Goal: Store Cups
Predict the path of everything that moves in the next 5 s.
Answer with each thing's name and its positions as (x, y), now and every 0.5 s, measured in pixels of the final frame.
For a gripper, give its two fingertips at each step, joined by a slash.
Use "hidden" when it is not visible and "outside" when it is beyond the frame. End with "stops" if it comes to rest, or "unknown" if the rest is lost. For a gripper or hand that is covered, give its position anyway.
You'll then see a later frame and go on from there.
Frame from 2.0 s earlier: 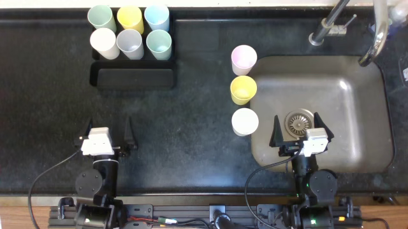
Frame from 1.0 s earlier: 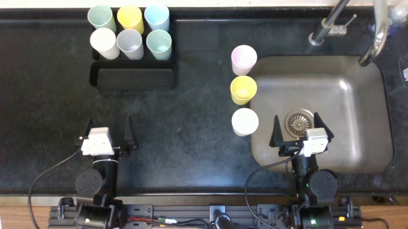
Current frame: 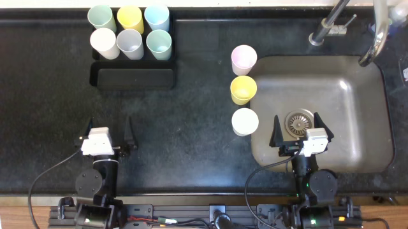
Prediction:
pink cup: (244, 60) (244, 60) (244, 60) (244, 60) (244, 60) (243, 60) (241, 61) (225, 42) (160, 29) (95, 57) (95, 66)
left gripper: (91, 117)/(129, 116) (92, 115)/(131, 114) (125, 33)/(156, 47) (214, 31)/(224, 48) (226, 45)/(239, 57) (228, 53)/(238, 60) (231, 57)/(235, 61) (214, 41)/(218, 44) (147, 30)/(151, 33) (85, 59)/(89, 61) (85, 69)/(89, 70)

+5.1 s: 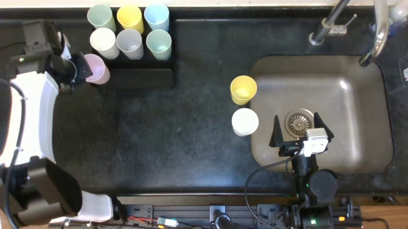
yellow cup: (243, 90) (243, 90) (243, 90) (243, 90) (243, 90) (243, 90) (243, 90) (241, 90) (183, 74) (118, 58) (114, 61)
left gripper: (85, 71)/(89, 73) (85, 70)/(89, 71) (89, 70)/(94, 70) (84, 65)/(99, 64) (107, 51)/(124, 56) (199, 65)/(213, 76) (226, 85)/(240, 94) (228, 88)/(236, 93) (172, 75)/(176, 77) (107, 60)/(111, 62) (104, 64)/(108, 65)

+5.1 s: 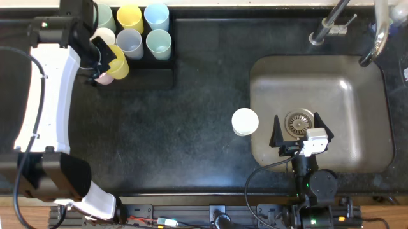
yellow cup: (113, 62) (129, 58) (126, 65) (127, 65) (126, 66) (124, 69) stops
left gripper: (104, 65)/(108, 66) (121, 63)/(125, 64) (119, 68)/(122, 69) (120, 68)/(124, 70) (119, 69)/(123, 70) (115, 71)/(124, 70) (92, 43)/(111, 39) (66, 19)/(102, 18) (66, 40)/(112, 43) (81, 81)/(126, 86) (93, 108)/(136, 113)

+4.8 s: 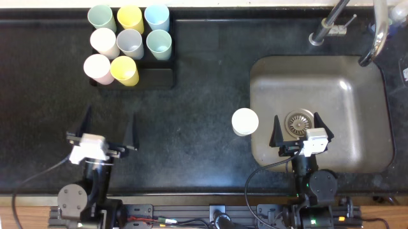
left gripper: (91, 106)/(135, 112) (97, 111)/(137, 115) (104, 115)/(140, 118) (104, 116)/(139, 118) (99, 116)/(136, 116) stops
right gripper: (276, 115)/(316, 113) (276, 115)/(316, 113) (276, 115)/(316, 113) (276, 115)/(316, 113) (276, 115)/(316, 113) (276, 115)/(316, 113) (276, 115)/(316, 112) (277, 111)/(316, 108) (274, 102)/(310, 100) (251, 120)/(280, 114) (249, 118)/(270, 113)

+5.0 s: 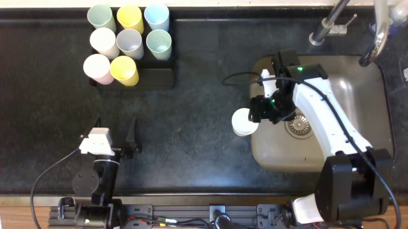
white cup: (245, 122) (245, 122) (238, 100) (220, 87) (197, 79) (173, 72) (163, 70) (162, 72) (162, 73) (162, 71) (161, 69)
right gripper: (249, 118)/(270, 113) (252, 119)/(258, 117) (245, 99)/(250, 98) (228, 86)/(233, 85) (204, 78)/(208, 77) (179, 71)/(184, 69) (169, 69)/(174, 67) (169, 71)/(173, 69) (168, 73)/(173, 71) (167, 73)/(174, 69) (164, 74)/(178, 67)

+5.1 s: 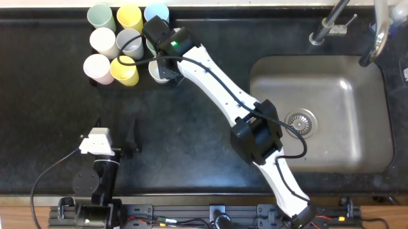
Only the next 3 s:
right gripper: (163, 74)/(178, 67) (180, 53)/(199, 39) (265, 53)/(298, 48) (275, 87)/(316, 83) (275, 110)/(316, 106) (272, 115)/(310, 113) (272, 115)/(310, 113)

